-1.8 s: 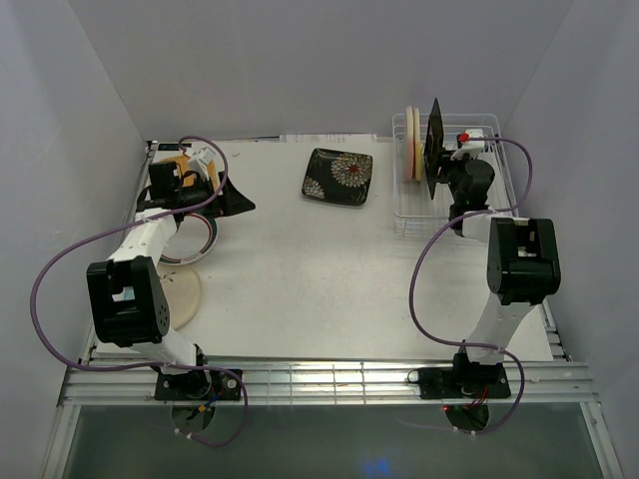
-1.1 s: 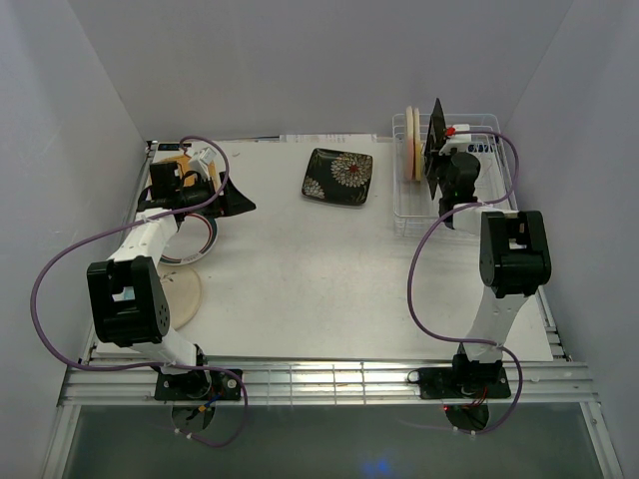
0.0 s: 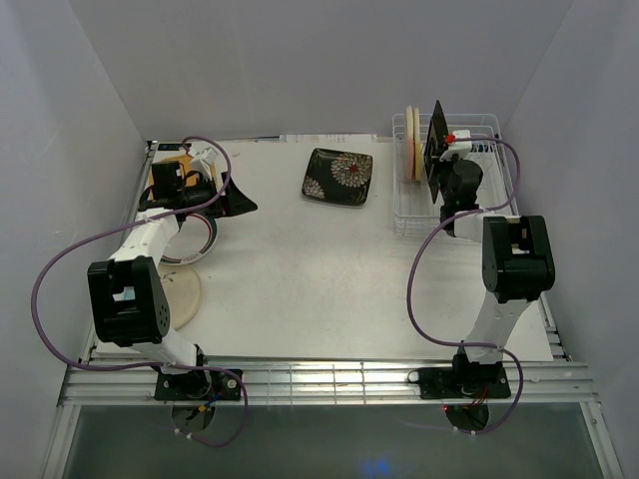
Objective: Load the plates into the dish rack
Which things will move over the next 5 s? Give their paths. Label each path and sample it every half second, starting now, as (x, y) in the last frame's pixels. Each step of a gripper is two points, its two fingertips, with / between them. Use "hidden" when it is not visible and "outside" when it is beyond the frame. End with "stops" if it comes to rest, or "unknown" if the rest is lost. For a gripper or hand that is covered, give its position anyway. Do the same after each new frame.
black square plate: (436, 150) (437, 151) (440, 148) (443, 132) (441, 137) (438, 138) (434, 138) stops
robot's left gripper: (239, 207)/(257, 206) (240, 207)/(258, 206) (240, 208)/(258, 207) (241, 208)/(259, 207) (241, 208)/(259, 207) (242, 208)/(260, 208) (242, 208)/(260, 208) (242, 208)/(260, 207) (242, 209)/(260, 209) (244, 210)/(262, 210) (249, 218)/(267, 217)
robot's right gripper: (432, 156)/(436, 156) (433, 156)/(437, 156) (435, 153)/(439, 153) (439, 136)/(443, 136) (435, 142)/(439, 142) (433, 143)/(437, 143) (428, 146)/(432, 146) (423, 153)/(442, 150) (422, 150)/(451, 146) (422, 139)/(458, 136) (392, 142)/(429, 139)

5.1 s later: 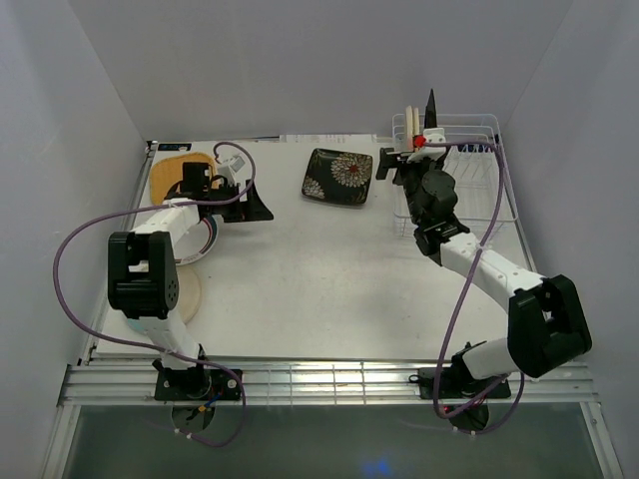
robot's left gripper: (254, 217)/(273, 216) (264, 192)/(284, 189) (279, 184)/(299, 177) (296, 183)/(317, 174) (297, 189)/(316, 179) (303, 190)/(320, 180) (310, 191)/(325, 180) (313, 193)/(324, 185) (316, 195)/(317, 194) (312, 200)/(313, 199) (303, 201)/(304, 200)
robot's right gripper: (382, 148)/(418, 145) (367, 191)/(402, 188) (356, 214)/(390, 210) (357, 218)/(391, 214) (360, 217)/(394, 214) (365, 218)/(399, 215) (369, 218)/(402, 215) (369, 217)/(403, 215) (370, 219)/(404, 216) (368, 221)/(402, 217) (355, 230)/(388, 220)

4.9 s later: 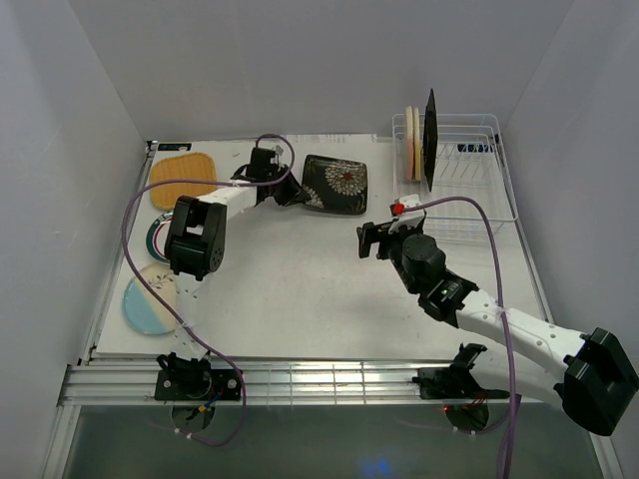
black floral square plate: (334, 185) (320, 199) (313, 210) (310, 213) (310, 216) (310, 217) (310, 218) (311, 222) (312, 221) (312, 220) (319, 218)
robot's left gripper: (306, 199)/(308, 198) (291, 211)/(292, 210) (282, 219)/(283, 218) (280, 224)/(282, 223) (281, 225)/(283, 224) (281, 226)/(283, 225) (281, 226)/(283, 225) (282, 226)/(284, 226) (282, 227)/(284, 226) (275, 217)/(285, 214) (265, 205)/(282, 198)
robot's right gripper: (358, 228)/(391, 219) (340, 237)/(370, 221) (315, 248)/(340, 224) (297, 252)/(318, 226) (288, 248)/(306, 225) (294, 239)/(308, 224) (298, 238)/(307, 228) (301, 238)/(305, 233) (301, 238)/(305, 233) (302, 234)/(305, 230) (306, 234)/(309, 230)

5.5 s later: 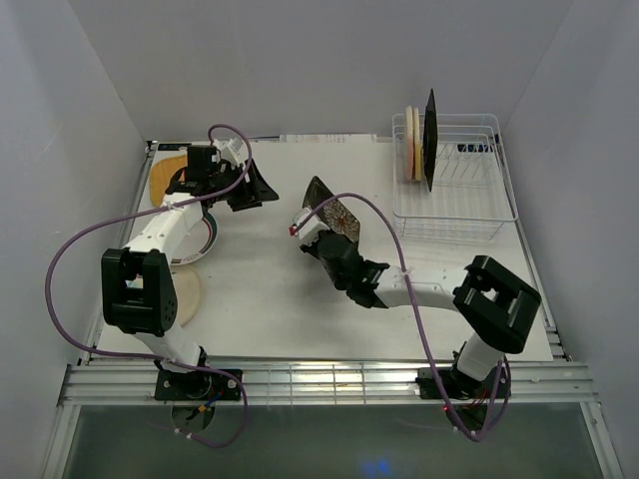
black floral square plate: (330, 215) (360, 192) (407, 165) (442, 163) (463, 158) (461, 148) (459, 138) stops
robot's right gripper: (320, 227)/(323, 224) (351, 207)/(355, 205) (399, 189)/(404, 188) (435, 176)/(439, 176) (453, 147)/(456, 147) (460, 134)/(463, 135) (456, 127)/(460, 128) (452, 124)/(455, 124) (450, 124)/(453, 125) (451, 125)/(454, 125) (455, 126)/(458, 127)

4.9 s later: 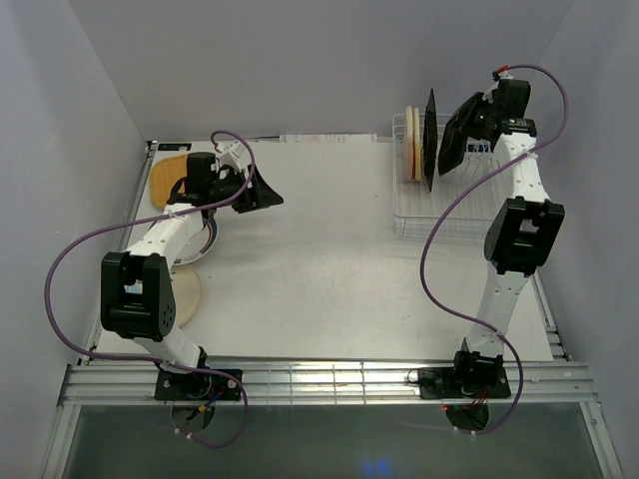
robot's right gripper: (455, 125)/(457, 127) (455, 127)/(458, 128) (453, 129)/(455, 130) (446, 116)/(461, 122) (441, 128)/(461, 136) (443, 136)/(466, 143) (442, 162)/(463, 168) (441, 158)/(459, 163) (447, 162)/(454, 164) (451, 159)/(453, 160) (452, 149)/(454, 149)

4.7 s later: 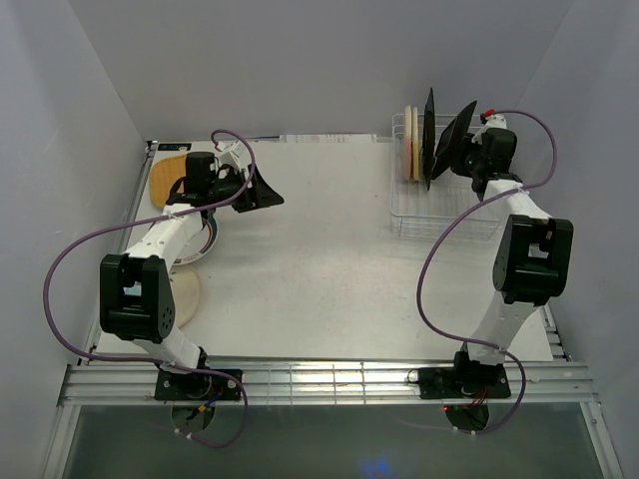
robot's right gripper: (451, 158)/(453, 159) (452, 148)/(454, 149) (451, 148)/(454, 148) (452, 145)/(455, 145) (453, 141)/(455, 141) (452, 150)/(454, 150) (452, 153)/(454, 153) (451, 149)/(458, 150) (448, 143)/(468, 145) (449, 133)/(463, 134) (450, 131)/(455, 132)

